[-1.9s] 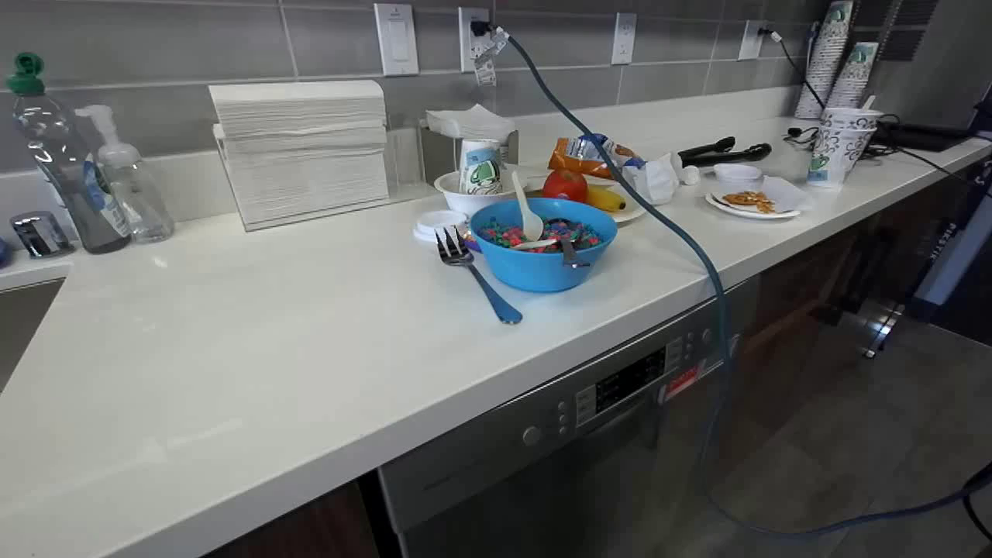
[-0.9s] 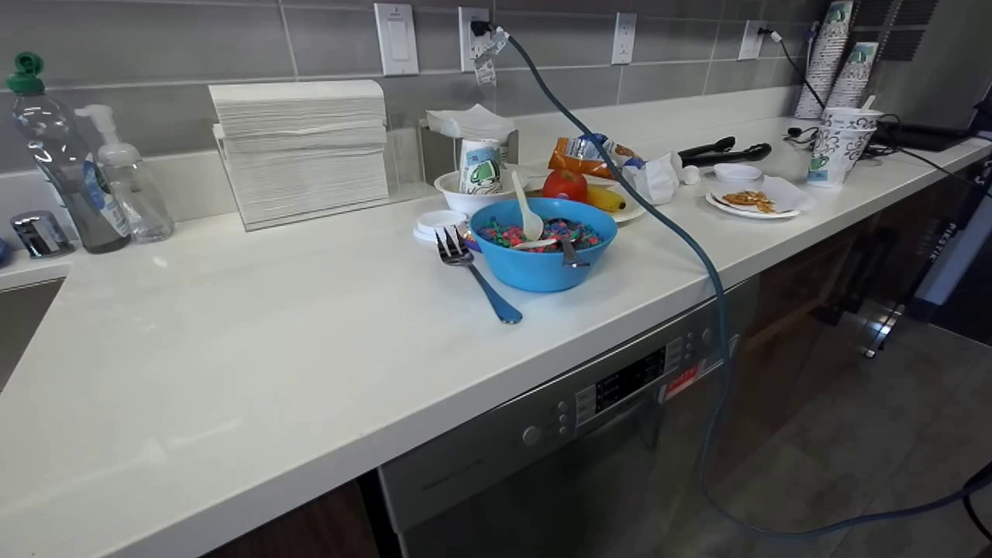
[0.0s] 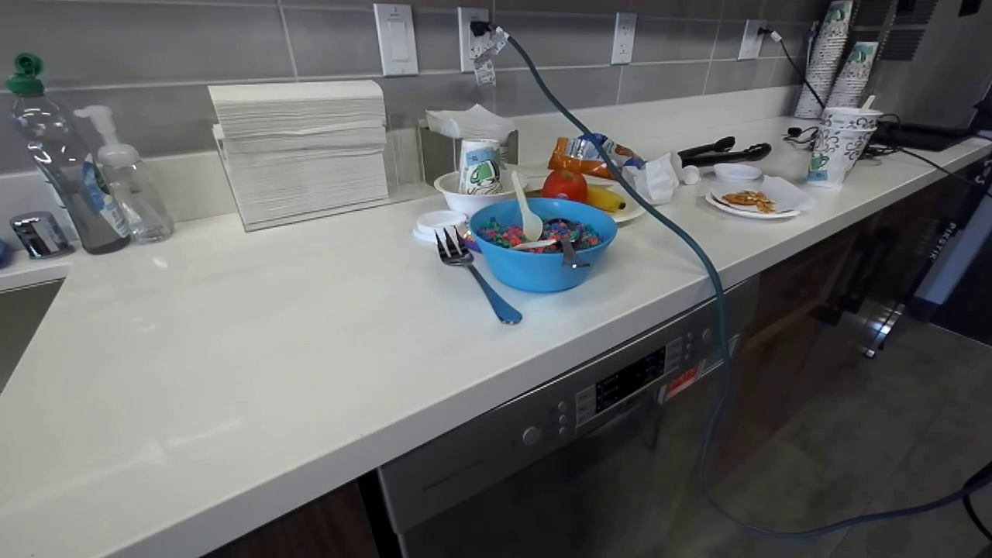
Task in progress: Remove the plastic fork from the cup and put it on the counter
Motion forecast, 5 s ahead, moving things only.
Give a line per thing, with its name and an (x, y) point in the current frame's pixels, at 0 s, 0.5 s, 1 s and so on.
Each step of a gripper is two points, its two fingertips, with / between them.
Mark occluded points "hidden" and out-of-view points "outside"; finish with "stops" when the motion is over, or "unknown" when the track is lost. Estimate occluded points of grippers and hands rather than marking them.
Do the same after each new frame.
gripper: (967, 17)/(908, 18) (987, 36)/(918, 37) (952, 43)/(883, 42) (891, 56)/(834, 46) (904, 61)/(846, 56) (894, 81)/(838, 77) (896, 87)/(849, 86) (894, 97)/(851, 97) (893, 100)/(861, 101) (882, 103)/(871, 103) (878, 101)/(871, 101)

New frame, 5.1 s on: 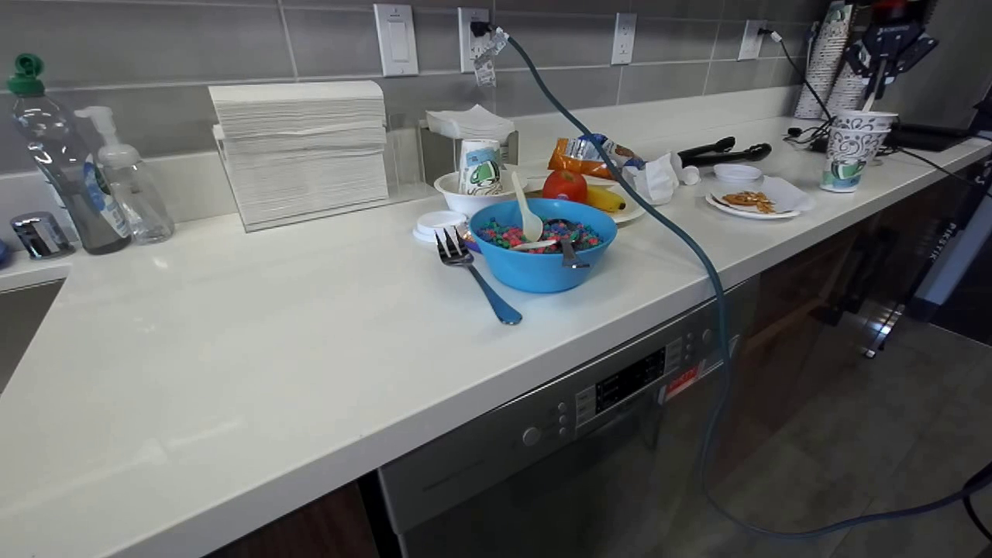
white plastic fork: (862, 122) (859, 113) (860, 108) (861, 90) (863, 72) (852, 64) (823, 83) (810, 108) (802, 119) (780, 139) (746, 173)
gripper: (878, 100)/(871, 100) (877, 90)/(870, 90) (887, 74)/(880, 74) (904, 53)/(896, 53) (911, 32)/(903, 31) (891, 30)/(884, 30) (853, 53)/(845, 53) (830, 94)/(823, 94) (827, 99)/(820, 99) (793, 115)/(785, 115) (751, 155)/(744, 155)

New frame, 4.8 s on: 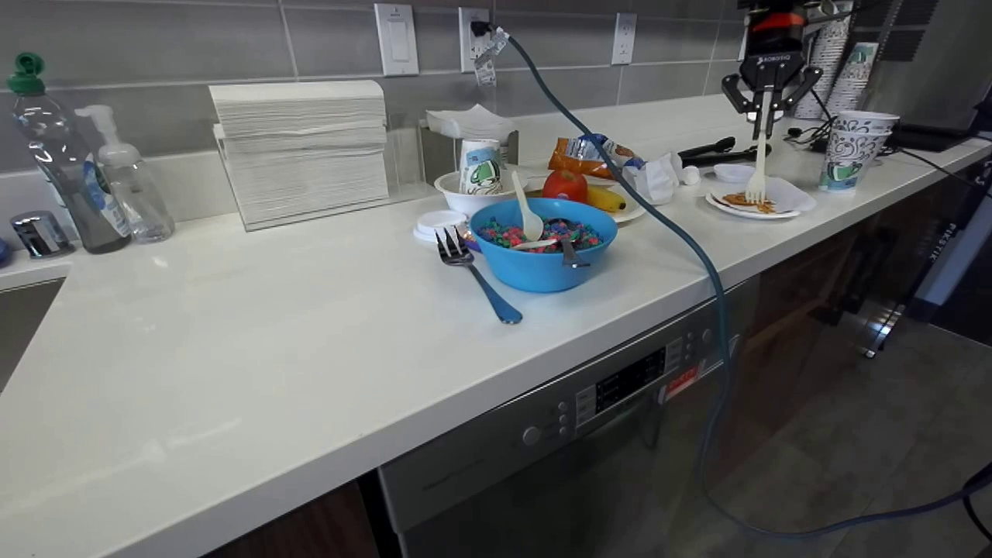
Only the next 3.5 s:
white plastic fork: (759, 163) (726, 187) (705, 195) (691, 195) stops
gripper: (767, 140)/(759, 140) (729, 170)/(723, 170) (702, 179)/(696, 178) (695, 182)/(689, 181) (698, 187)/(689, 186) (711, 177)/(679, 174) (771, 113)/(718, 113) (835, 66)/(781, 74)

